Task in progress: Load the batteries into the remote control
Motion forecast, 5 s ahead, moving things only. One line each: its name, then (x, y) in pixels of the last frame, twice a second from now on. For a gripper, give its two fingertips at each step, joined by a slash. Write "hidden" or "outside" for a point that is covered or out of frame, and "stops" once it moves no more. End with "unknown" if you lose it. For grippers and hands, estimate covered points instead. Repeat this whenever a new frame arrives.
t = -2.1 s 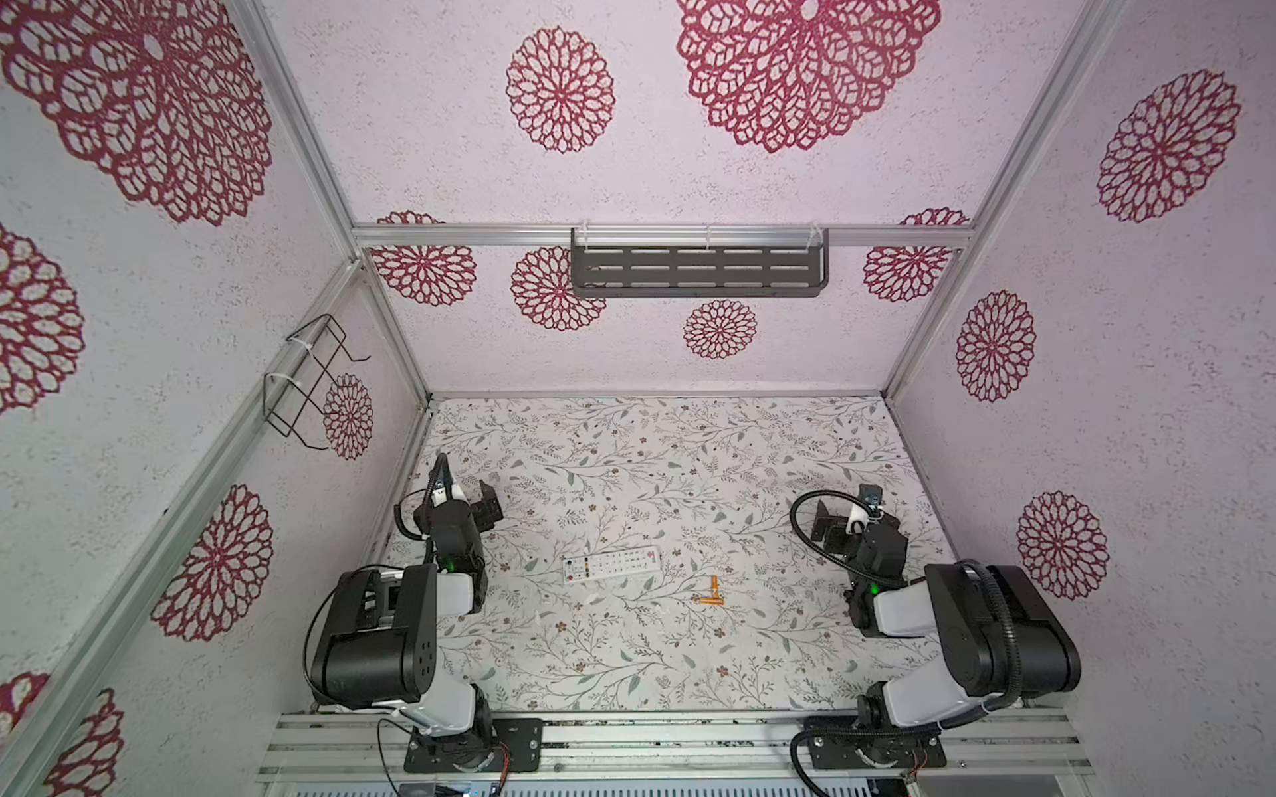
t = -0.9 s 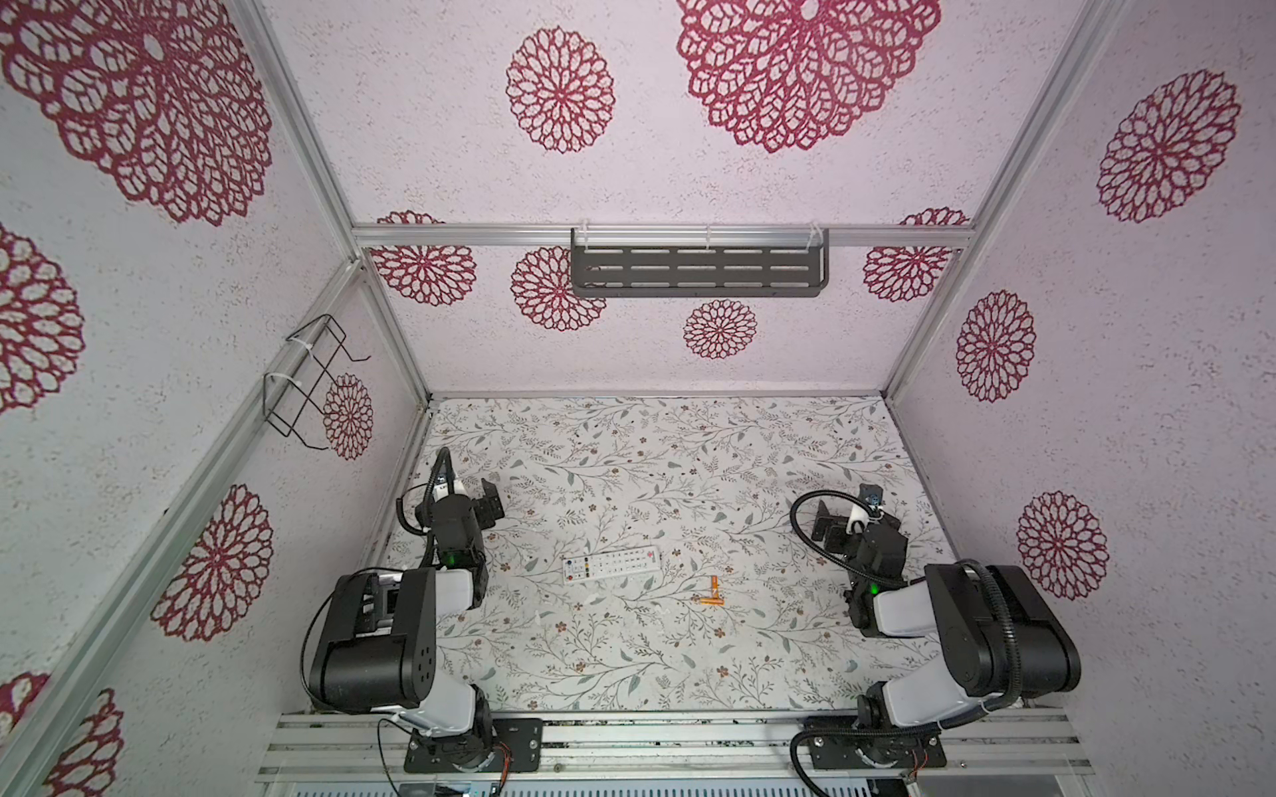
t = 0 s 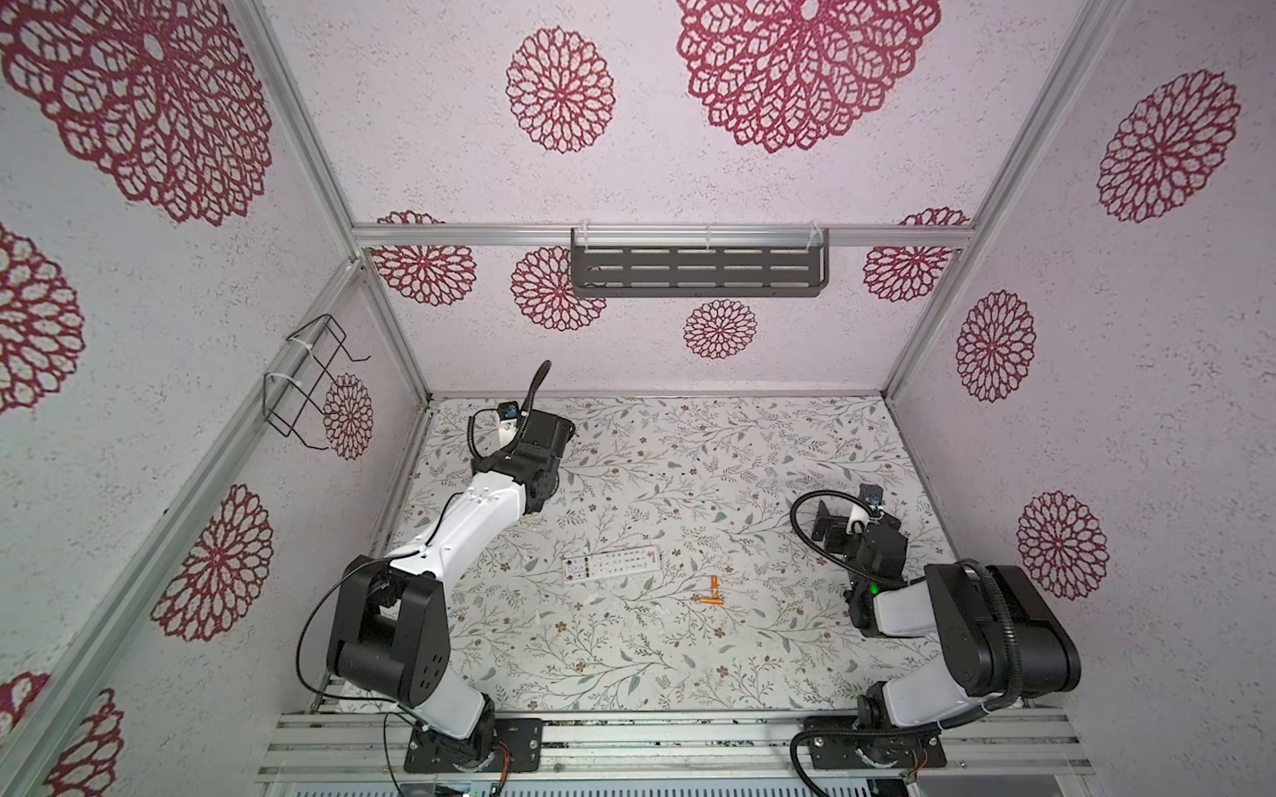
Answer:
white remote control: (612, 564) (612, 564) (612, 564) (612, 564) (613, 563) (619, 553) (638, 521) (645, 502) (648, 504) (648, 513) (648, 517)
robot's left gripper: (479, 473)/(529, 462) (518, 522)/(572, 510) (507, 585)/(559, 564) (509, 588)/(561, 568) (510, 585)/(562, 566) (537, 568)/(585, 559) (584, 544)/(622, 548) (615, 516)/(645, 536) (624, 477)/(646, 506) (629, 466)/(642, 489) (636, 472)/(641, 487)
robot's right gripper: (821, 504)/(872, 509) (782, 487)/(829, 476) (670, 541)/(689, 501) (630, 583)/(636, 539) (631, 580)/(633, 557) (643, 582)/(652, 563) (650, 552)/(662, 540) (658, 527)/(660, 521) (663, 532)/(661, 527) (662, 544)/(657, 537) (662, 548)/(657, 538)

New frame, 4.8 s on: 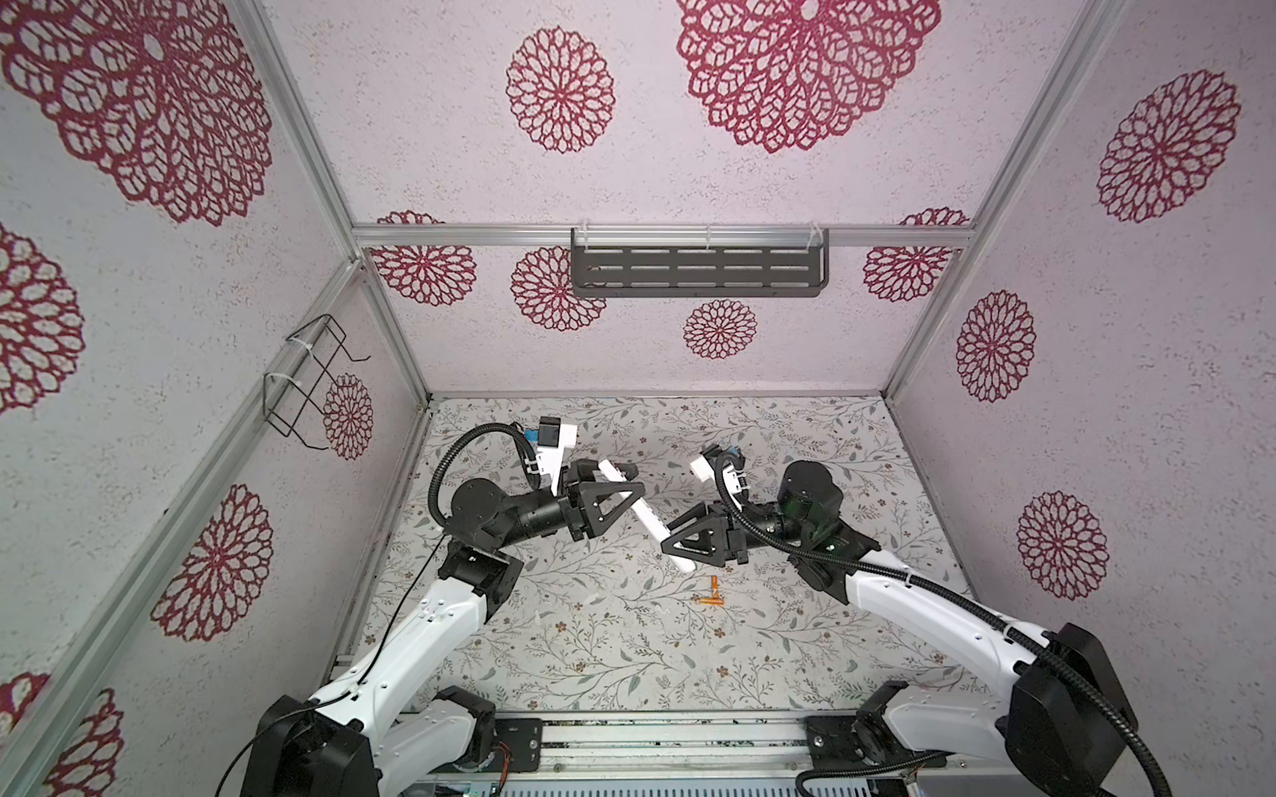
white remote control: (648, 516) (648, 518) (638, 502) (612, 521) (603, 532) (605, 536) (607, 540) (615, 536) (630, 534) (627, 532) (599, 525)
robot's left gripper: (635, 469)/(641, 486) (637, 475)/(641, 488) (619, 466)/(634, 471) (592, 497)/(613, 493) (580, 510)/(602, 504) (581, 514)/(603, 508) (583, 510)/(614, 504) (605, 499)/(631, 511) (625, 505)/(634, 519) (628, 513)/(631, 516) (598, 507)/(605, 510)
robot's right gripper: (662, 546)/(657, 537) (662, 550)/(657, 539) (659, 548)/(677, 513) (645, 555)/(676, 515) (599, 579)/(620, 543) (597, 562)/(603, 552) (600, 558)/(604, 551) (620, 563)/(620, 558) (635, 560)/(632, 558) (634, 561)/(631, 558) (631, 535)/(640, 519)

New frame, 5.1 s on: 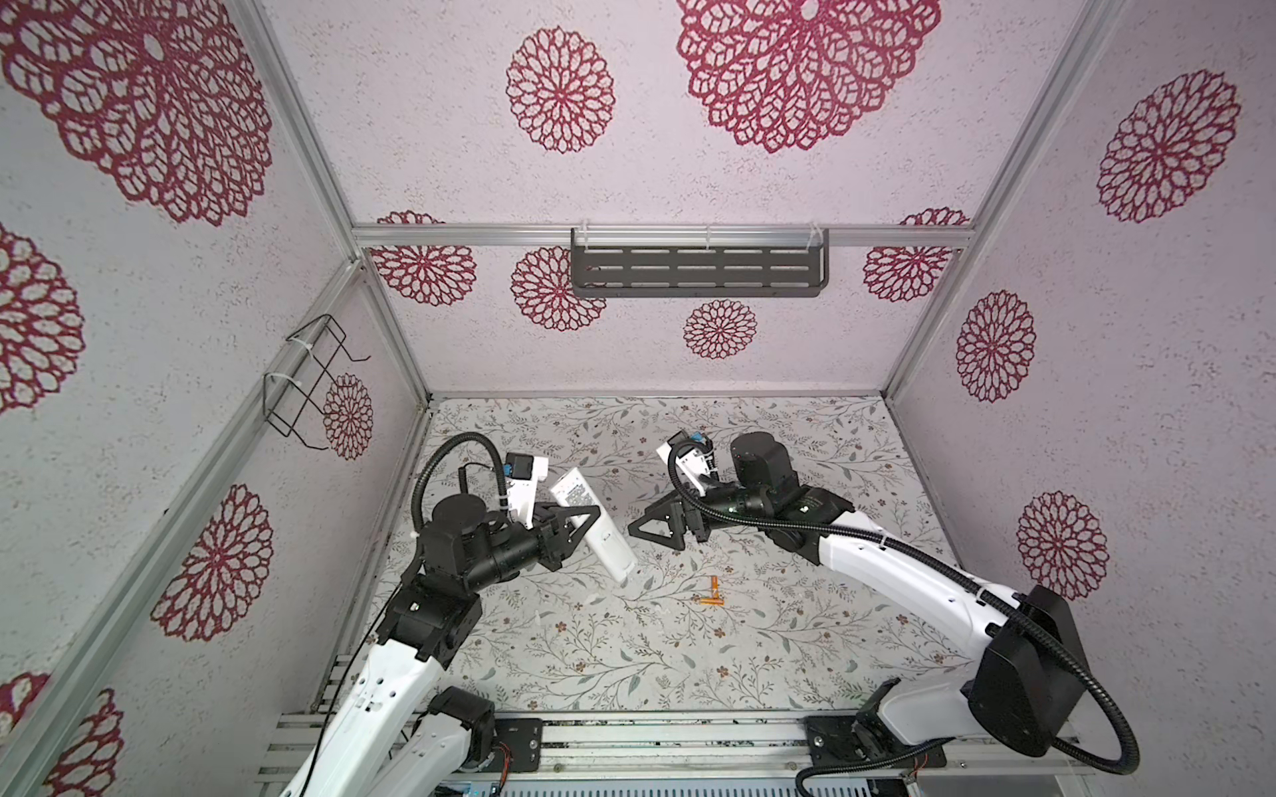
white remote control: (594, 524) (558, 542) (552, 536) (548, 538) (546, 545) (546, 551) (550, 555) (552, 558) (552, 556) (552, 550) (552, 545)
robot's left gripper: (591, 508)/(598, 511) (551, 529)/(558, 529) (543, 525)/(551, 525) (537, 525)/(545, 524) (532, 527)/(540, 525) (532, 539)/(541, 537) (535, 544)/(543, 542) (536, 544)/(545, 543) (536, 542)/(545, 541) (539, 539)/(548, 537) (541, 531)/(550, 529)
robot's right gripper: (630, 529)/(645, 513) (593, 538)/(628, 528) (569, 536)/(604, 532) (557, 535)/(588, 535) (553, 541)/(584, 542) (554, 554)/(587, 557) (562, 559)/(596, 562) (565, 560)/(600, 562) (564, 559)/(600, 558) (567, 557)/(605, 552) (573, 564)/(611, 556)

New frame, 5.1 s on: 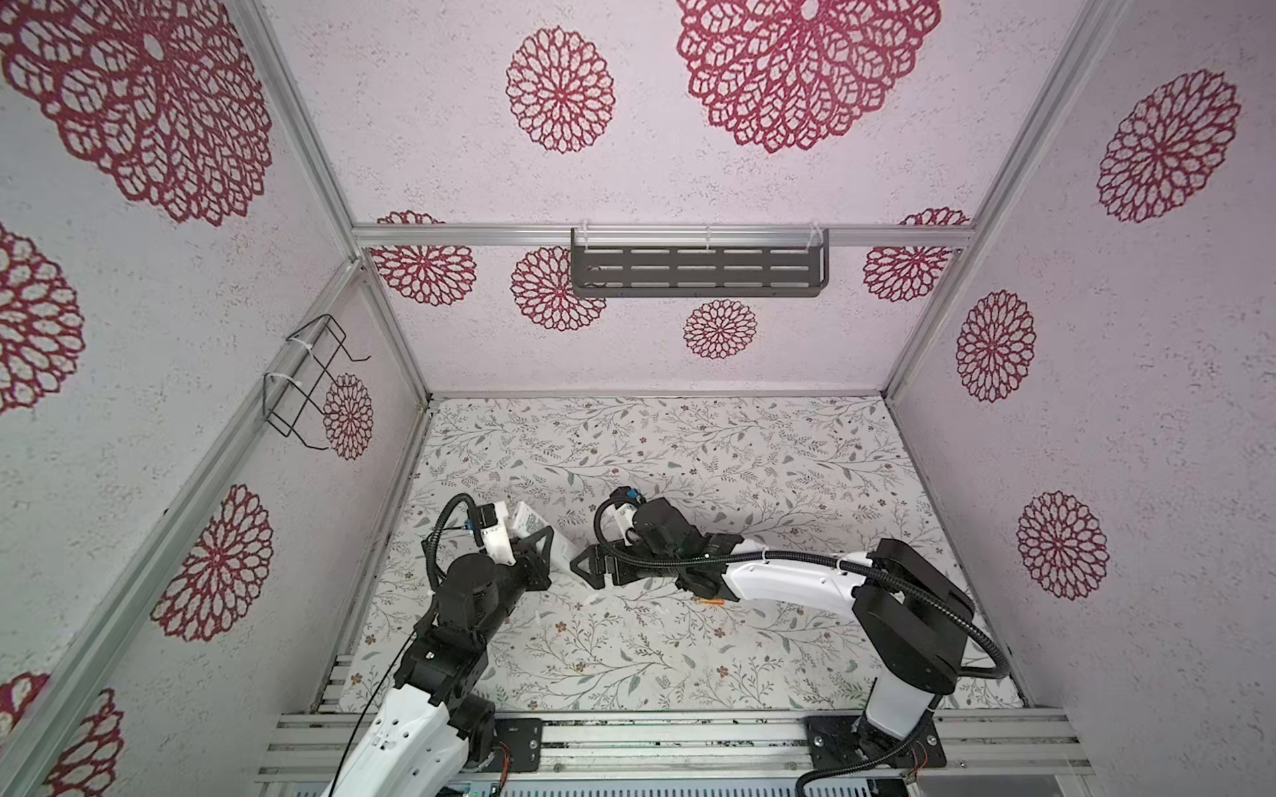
white remote control: (552, 544) (560, 540) (570, 546) (566, 546) (565, 546) (564, 546) (564, 548) (565, 547) (568, 546) stops
robot's left gripper: (542, 531)/(551, 530) (551, 526)/(560, 526) (562, 530)/(571, 531) (559, 528)/(569, 529) (560, 529)/(569, 529) (557, 530)/(566, 531) (557, 532)/(566, 532) (556, 532)/(566, 532) (559, 532)/(569, 533) (563, 534)/(573, 534) (579, 533)/(590, 535)
robot's right gripper: (573, 564)/(611, 555) (579, 563)/(612, 541) (586, 544)/(619, 525) (579, 551)/(612, 536) (576, 547)/(608, 533) (576, 546)/(609, 533) (578, 548)/(611, 535) (580, 547)/(614, 535) (583, 543)/(617, 528) (597, 557)/(625, 533) (599, 579)/(616, 546)

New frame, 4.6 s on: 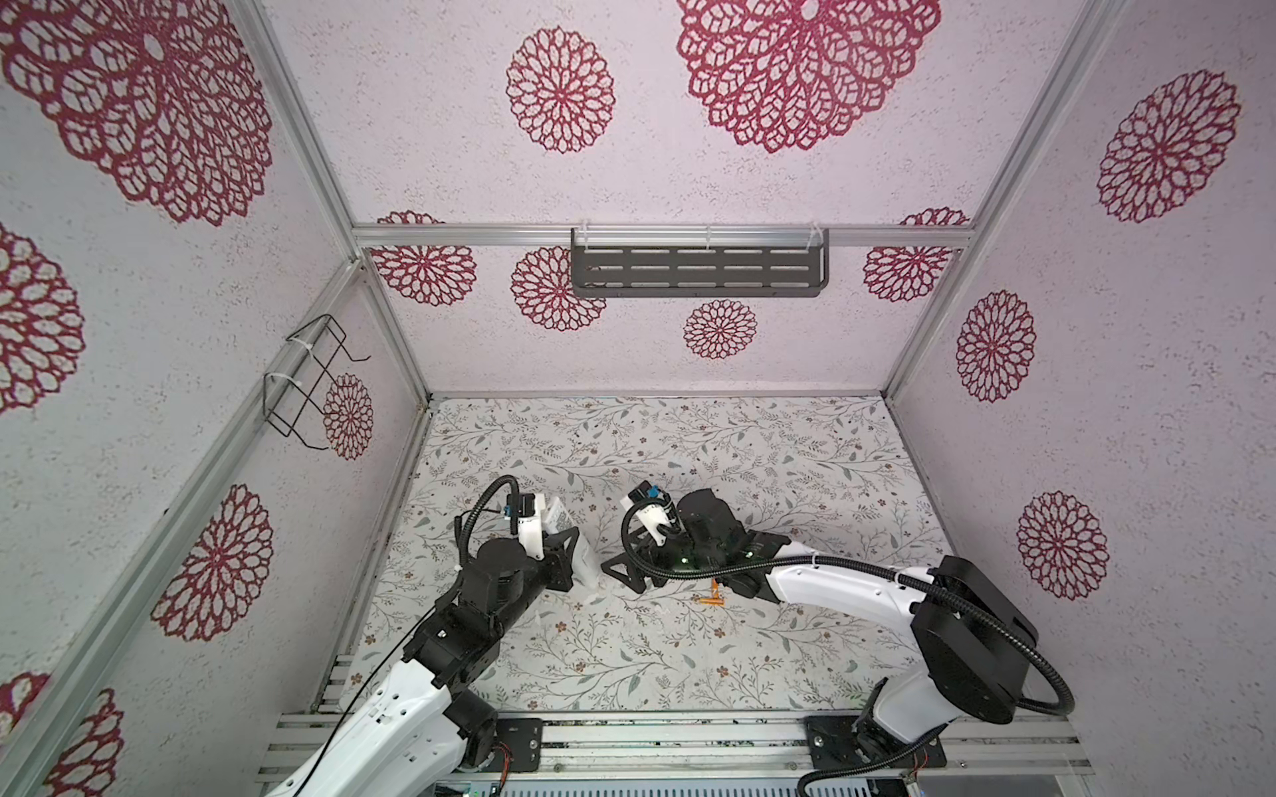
robot's right gripper: (603, 566)/(629, 538) (595, 581)/(610, 548) (588, 578)/(601, 549) (583, 573)/(595, 547) (584, 571)/(593, 550) (584, 570)/(592, 552) (586, 568)/(593, 552) (590, 568)/(598, 550) (587, 573)/(599, 547) (580, 570)/(590, 548) (581, 569)/(588, 552)

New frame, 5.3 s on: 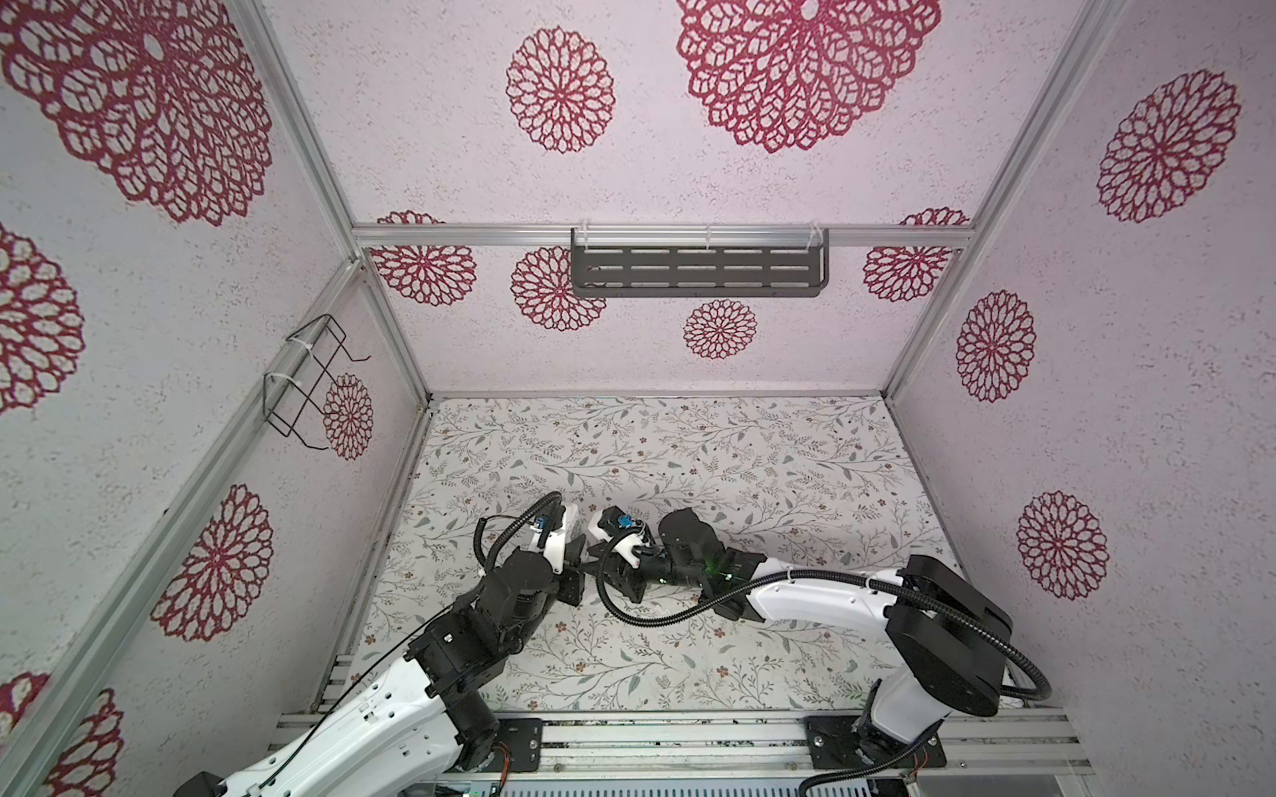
robot's right gripper: (581, 568)/(587, 554) (583, 567)/(588, 555) (589, 568)/(593, 558) (593, 559)/(608, 534) (593, 541)/(608, 520) (583, 547)/(596, 528) (574, 552)/(586, 536) (564, 549)/(584, 545) (580, 561)/(603, 562) (589, 559)/(612, 561) (594, 559)/(616, 561)

